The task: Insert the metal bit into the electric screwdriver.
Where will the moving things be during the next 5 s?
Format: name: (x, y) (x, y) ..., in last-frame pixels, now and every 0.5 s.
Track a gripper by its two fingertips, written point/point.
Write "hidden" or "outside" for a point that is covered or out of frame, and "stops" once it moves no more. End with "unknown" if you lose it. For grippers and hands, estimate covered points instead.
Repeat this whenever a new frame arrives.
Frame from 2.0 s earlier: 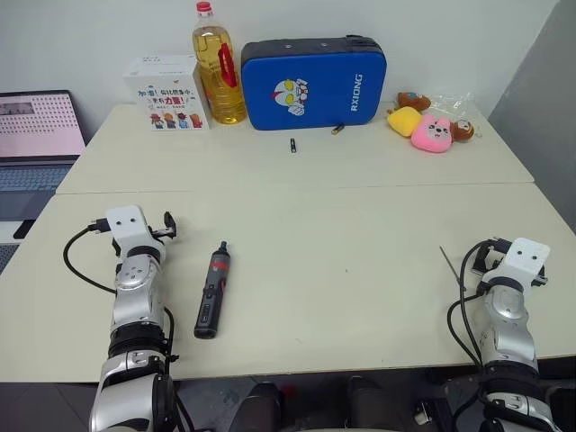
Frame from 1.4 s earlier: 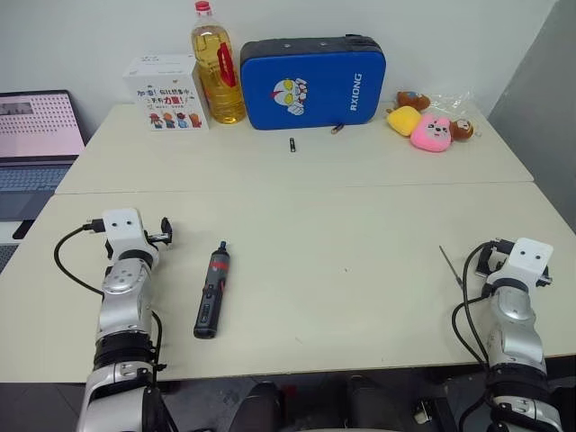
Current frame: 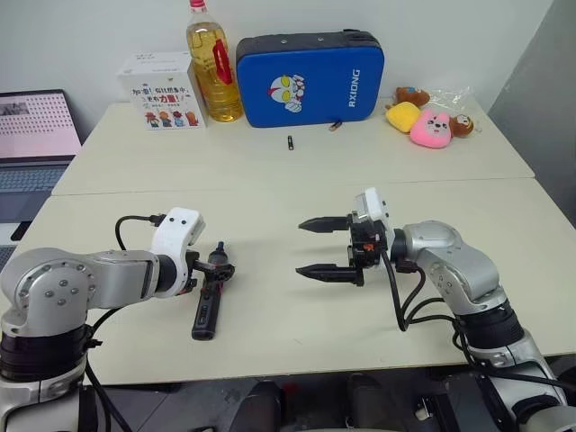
left gripper: (229, 267)/(221, 273) (236, 273)/(205, 278) (236, 279)/(201, 279) (235, 281)/(199, 281) (233, 282)/(198, 281) (229, 278)/(201, 275) (225, 274)/(204, 268) (225, 273)/(206, 267) (224, 271)/(208, 265) (231, 270)/(207, 267) (237, 268)/(209, 266)
right gripper: (295, 270)/(298, 226) (302, 291)/(300, 242) (301, 292)/(300, 241) (301, 290)/(301, 239) (300, 286)/(301, 236) (300, 284)/(301, 235) (299, 284)/(300, 234) (298, 283)/(300, 233) (297, 282)/(300, 233) (296, 281)/(299, 231) (294, 277)/(299, 229)

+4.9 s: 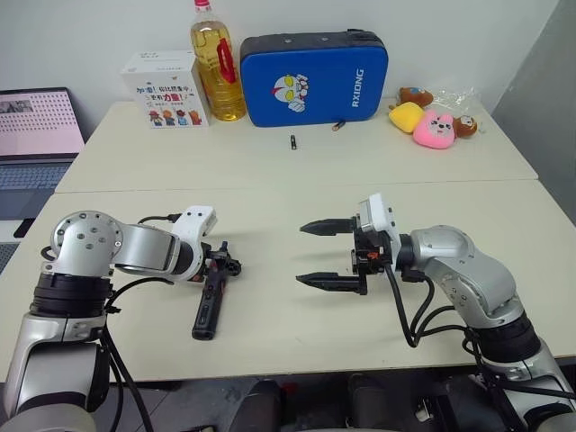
black electric screwdriver: (212, 293) (214, 292) (246, 240) (312, 194) (334, 214) (331, 214) (334, 213) (354, 224) (361, 228) (362, 231) (357, 227)
long metal bit: hidden hidden hidden (458, 268) (458, 268) (458, 268) (458, 268) (458, 268) (458, 268) (455, 268) (448, 211)
left gripper: (238, 269)/(208, 267) (235, 266)/(213, 264) (262, 213)/(252, 206) (331, 177)/(316, 163) (352, 204)/(337, 186) (347, 205)/(333, 188) (352, 203)/(337, 185) (375, 215)/(361, 197) (382, 220)/(368, 201) (384, 223)/(370, 204) (378, 216)/(363, 200)
right gripper: (295, 278)/(300, 229) (291, 275)/(298, 227) (299, 262)/(308, 217) (357, 195)/(384, 168) (389, 202)/(422, 180) (408, 211)/(441, 189) (436, 214)/(471, 198) (446, 247)/(474, 233) (446, 268)/(469, 255) (449, 265)/(459, 259) (444, 207)/(450, 203)

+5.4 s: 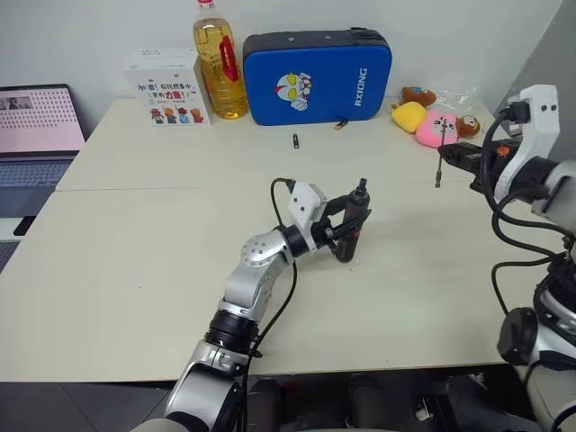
black electric screwdriver: (353, 222) (367, 207) (377, 215) (383, 228) (380, 236) (378, 240) (378, 241) stops
long metal bit: (441, 153) (433, 124) (432, 112) (435, 105) (429, 129) (420, 158) (415, 159) (409, 161) (406, 164) (407, 165) (416, 166)
left gripper: (372, 210)/(355, 195) (386, 193)/(368, 180) (396, 203)/(379, 188) (404, 219)/(387, 201) (400, 228)/(385, 209) (398, 233)/(383, 214) (398, 233)/(383, 214) (399, 234)/(383, 215) stops
right gripper: (438, 150)/(444, 147) (431, 123)/(435, 118) (431, 111)/(435, 105) (433, 103)/(438, 99) (427, 127)/(432, 123) (418, 156)/(422, 152) (413, 157)/(417, 153) (406, 159)/(411, 155) (403, 161)/(408, 157) (405, 163)/(410, 160) (414, 163)/(420, 160)

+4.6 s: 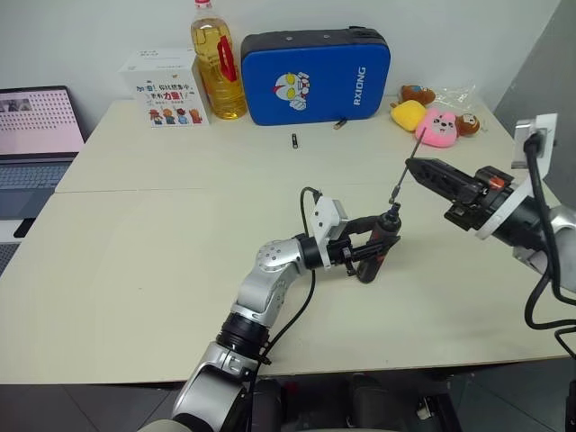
right gripper: (405, 163)/(410, 160) (417, 164)/(422, 160) (416, 164)/(421, 161) (412, 164)/(418, 161) (411, 166)/(417, 162) (410, 168)/(415, 164) (408, 170)/(413, 166) (406, 176)/(411, 172) (401, 187)/(407, 184) stops

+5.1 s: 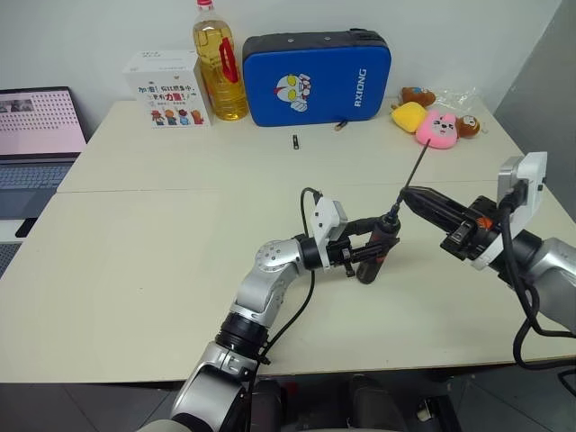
long metal bit: (412, 175) (408, 175) (412, 174) (418, 173) (418, 175) (419, 174) (413, 176) (393, 210) (426, 169) (432, 160) (426, 164)
right gripper: (400, 192)/(406, 188) (398, 191)/(404, 187) (402, 190)/(407, 187) (406, 191)/(411, 187) (406, 192)/(411, 189) (406, 193)/(411, 190) (403, 193)/(409, 188) (386, 223)/(391, 218) (413, 186)/(419, 181) (418, 178)/(423, 174) (412, 183)/(417, 178)

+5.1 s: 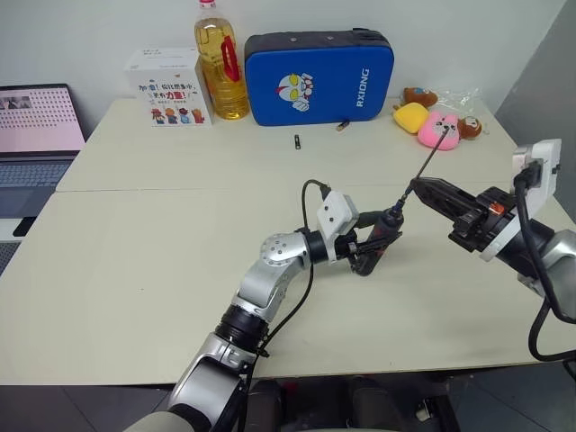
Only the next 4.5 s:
black electric screwdriver: (381, 239) (380, 240) (379, 240) (379, 240) (379, 240) (379, 241) (377, 241) (355, 227) (280, 213) (261, 231)
long metal bit: (425, 165) (423, 169) (420, 169) (417, 169) (413, 173) (408, 183) (405, 182) (378, 168) (321, 172) (319, 220)
left gripper: (402, 233)/(387, 213) (400, 234)/(385, 214) (400, 235)/(384, 215) (400, 236)/(384, 215) (400, 236)/(384, 215) (399, 237)/(384, 216) (397, 237)/(382, 216) (372, 223)/(360, 204) (298, 212)/(294, 194) (278, 239)/(279, 219)
right gripper: (410, 184)/(416, 179) (408, 188)/(414, 184) (407, 188)/(412, 183) (404, 187)/(410, 183) (401, 190)/(406, 186) (398, 198)/(404, 193) (399, 198)/(408, 190) (405, 206)/(428, 187) (375, 247)/(397, 216) (360, 263)/(383, 228)

